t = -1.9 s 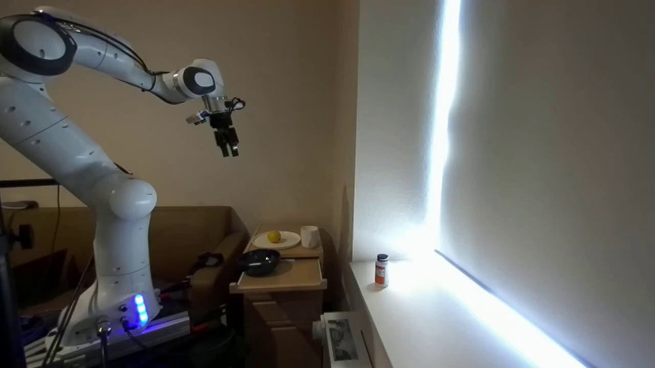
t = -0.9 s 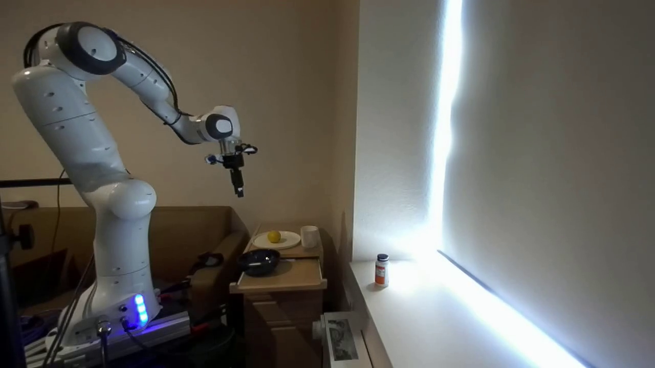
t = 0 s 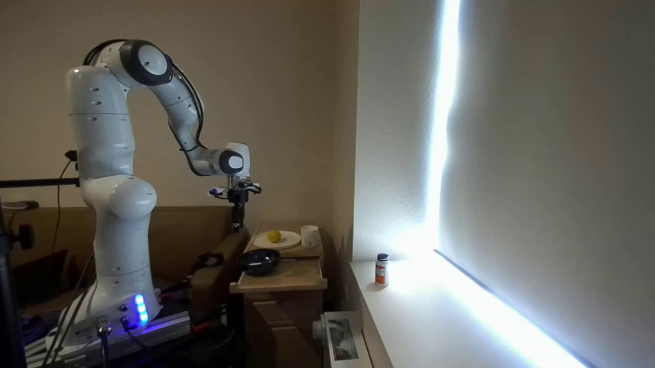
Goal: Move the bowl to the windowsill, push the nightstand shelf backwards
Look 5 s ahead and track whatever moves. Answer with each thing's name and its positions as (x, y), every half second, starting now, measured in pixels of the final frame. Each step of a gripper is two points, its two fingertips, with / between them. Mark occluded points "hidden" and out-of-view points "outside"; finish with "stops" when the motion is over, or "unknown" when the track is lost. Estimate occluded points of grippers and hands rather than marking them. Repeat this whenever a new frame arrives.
dark blue bowl: (259, 263) (259, 263) (259, 263) (259, 263) (259, 262) (260, 262) (261, 261) (263, 263) (274, 271) (279, 278) (294, 272)
gripper: (238, 232)/(241, 228) (244, 255)/(253, 250) (247, 265)/(258, 260) (247, 266)/(257, 262) (247, 276)/(259, 272) (251, 275)/(258, 272) (251, 270)/(254, 269) (255, 266)/(258, 265) (259, 271)/(260, 271) (258, 279)/(260, 278) (268, 279)/(270, 278)

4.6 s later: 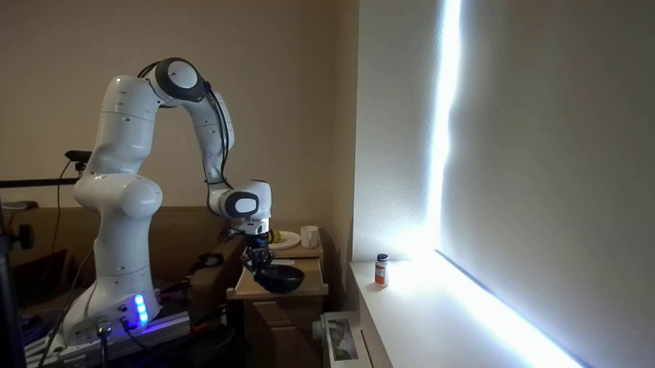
dark blue bowl: (279, 279) (297, 271) (301, 270) (307, 294) (325, 318) (341, 314) (357, 310) (372, 307) (382, 307) (392, 307) (394, 304)
gripper: (257, 280)/(259, 280) (272, 276)/(274, 276) (276, 271)/(278, 270) (277, 294)/(280, 294) (296, 313)/(299, 313) (314, 304)/(317, 304) (325, 301)/(327, 301) (344, 299)/(347, 299) (347, 301)/(349, 302) (366, 298)/(368, 298) (367, 297)/(370, 297)

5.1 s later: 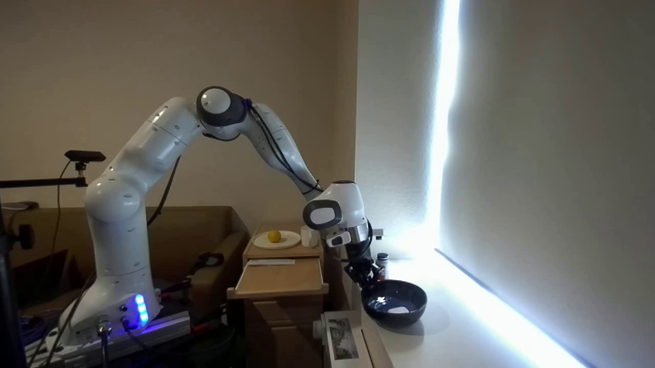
gripper: (368, 296)/(370, 296) (370, 292)/(373, 292) (360, 290)/(376, 294) (354, 279)/(380, 284) (302, 265)/(329, 272) (246, 276)/(271, 287) (251, 277)/(276, 288) (255, 279)/(277, 286) (256, 283)/(277, 291) (258, 293)/(277, 303) (259, 306)/(276, 316)

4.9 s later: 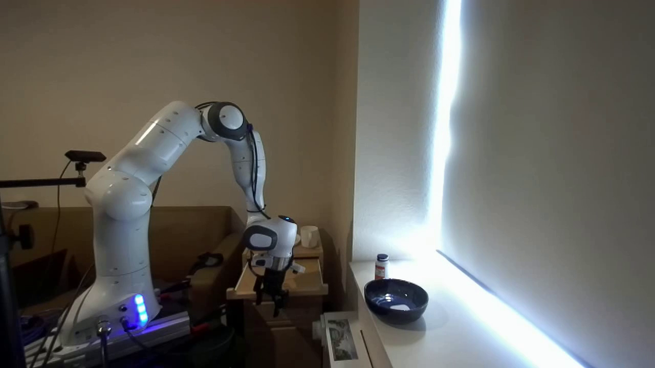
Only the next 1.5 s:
gripper: (259, 305)/(276, 315) (259, 305)/(276, 315) (264, 291)/(281, 297) (264, 268)/(282, 267)

